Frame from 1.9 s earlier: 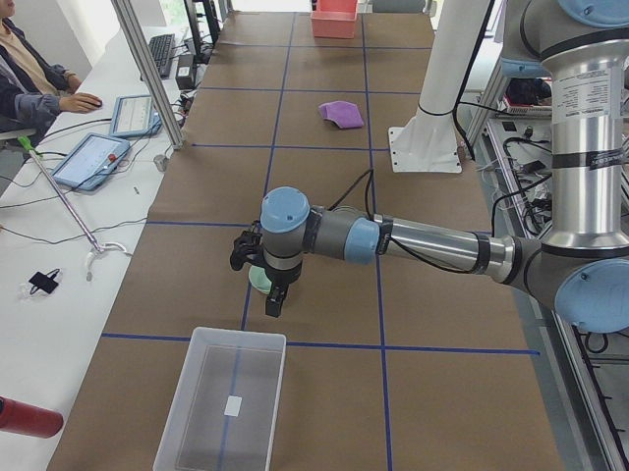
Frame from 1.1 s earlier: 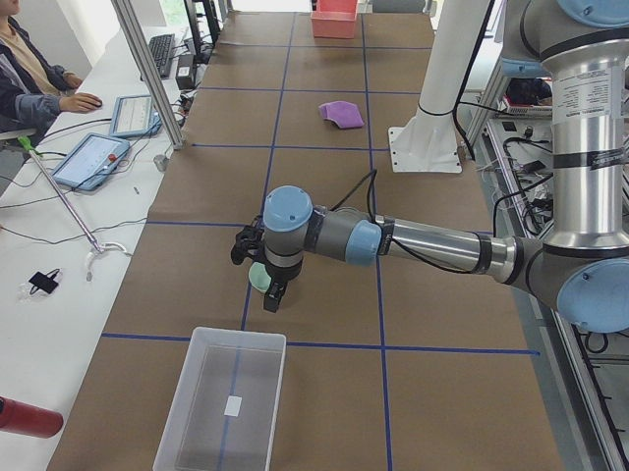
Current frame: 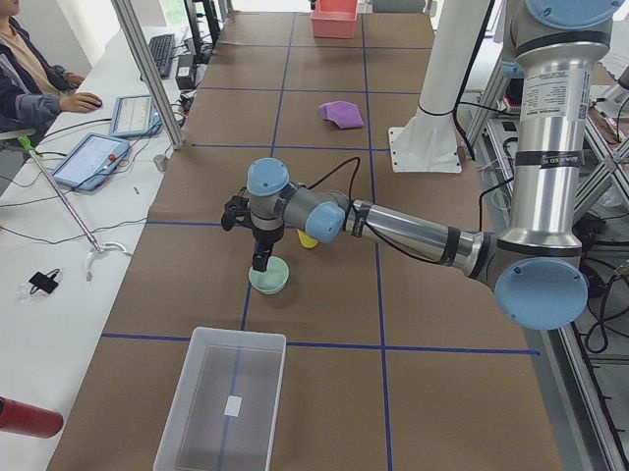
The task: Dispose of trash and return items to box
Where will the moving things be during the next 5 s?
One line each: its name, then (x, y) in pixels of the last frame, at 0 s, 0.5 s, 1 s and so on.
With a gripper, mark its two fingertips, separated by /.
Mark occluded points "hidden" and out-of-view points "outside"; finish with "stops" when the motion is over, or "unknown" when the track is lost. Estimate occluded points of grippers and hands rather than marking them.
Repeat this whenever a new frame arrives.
purple cloth: (341, 114) (341, 114) (341, 114) (341, 114) (341, 114) (341, 114) (339, 110) (337, 105) (332, 83) (332, 49) (337, 18)
robot's left gripper: (262, 271)/(273, 244) (273, 251)/(282, 224) (276, 249)/(284, 222) (278, 251)/(286, 225) (284, 248)/(292, 222) (284, 250)/(292, 223) (286, 251)/(294, 225) (287, 251)/(294, 225) (287, 252)/(295, 226) stops
robot's right gripper: (312, 13)/(310, 5) (310, 14)/(308, 6) (307, 32)/(307, 25) (321, 67)/(322, 59) (334, 98)/(334, 89) (333, 111)/(333, 102) (332, 112)/(332, 108) (331, 104)/(331, 104) (328, 70)/(328, 70) (325, 29)/(325, 28) outside

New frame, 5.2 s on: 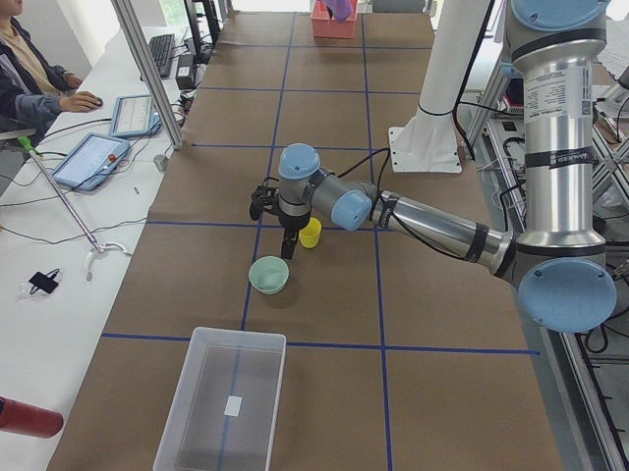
yellow cup: (309, 233) (309, 233) (309, 233) (309, 233) (309, 233) (309, 233) (305, 237) (292, 255) (279, 272) (264, 301) (244, 346)
robot's left gripper: (287, 258)/(295, 231) (286, 259)/(293, 233) (286, 259)/(293, 232) (284, 249)/(288, 223) (297, 243)/(300, 222) (302, 246)/(304, 228) (303, 241)/(304, 236) (308, 231)/(308, 230) (286, 262)/(286, 262) (246, 310)/(246, 310) (216, 364)/(216, 363)

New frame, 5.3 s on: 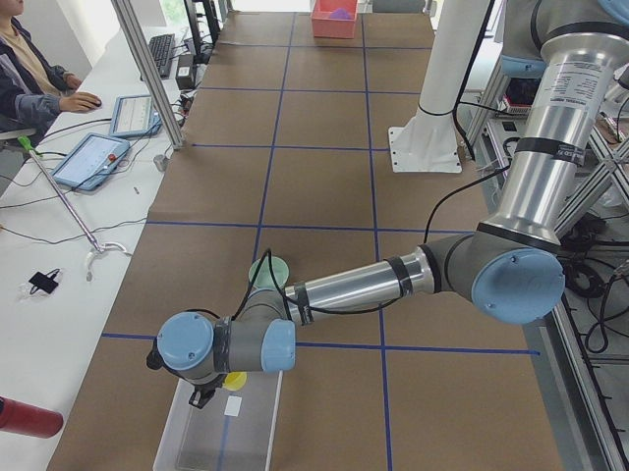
yellow cup: (231, 375) hidden hidden (252, 436) stops
robot's left gripper: (222, 398)/(223, 397) (239, 436)/(240, 435) (245, 444)/(247, 441) (230, 446)/(240, 423) (212, 375)/(222, 342) (256, 300)/(259, 274) (266, 300)/(269, 278) (261, 302)/(263, 283) (263, 292)/(263, 292) (259, 285)/(259, 285) (238, 300)/(238, 299)
robot's right gripper: outside outside outside outside outside outside (319, 8)/(320, 1) stops

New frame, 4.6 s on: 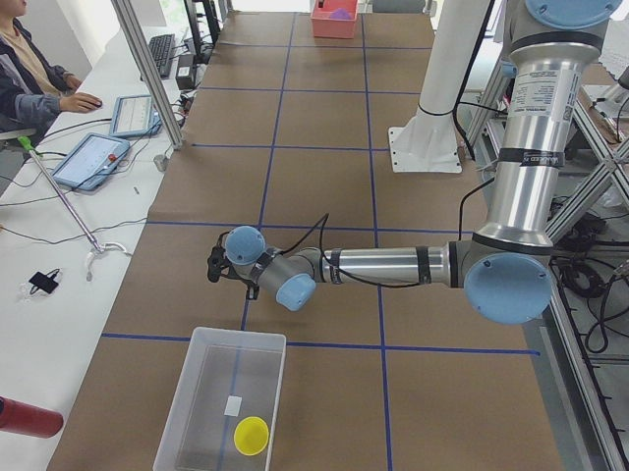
pale green bowl: hidden (224, 310) hidden hidden hidden hidden hidden hidden (239, 377) stops
robot's left gripper: (256, 285)/(256, 284) (230, 307)/(230, 306) (205, 360)/(205, 359) (206, 382)/(206, 382) (228, 395)/(228, 394) (230, 397)/(232, 392) (220, 398)/(228, 375) (195, 359)/(207, 323) (231, 291)/(239, 260) (282, 274)/(289, 245) (294, 280)/(302, 250)

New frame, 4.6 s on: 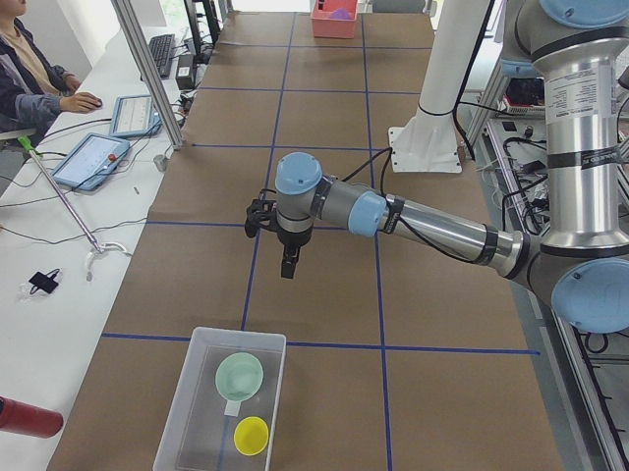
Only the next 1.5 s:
robot's left gripper: (288, 276)/(295, 246) (295, 281)/(302, 251) (295, 286)/(300, 255) (293, 289)/(298, 258)

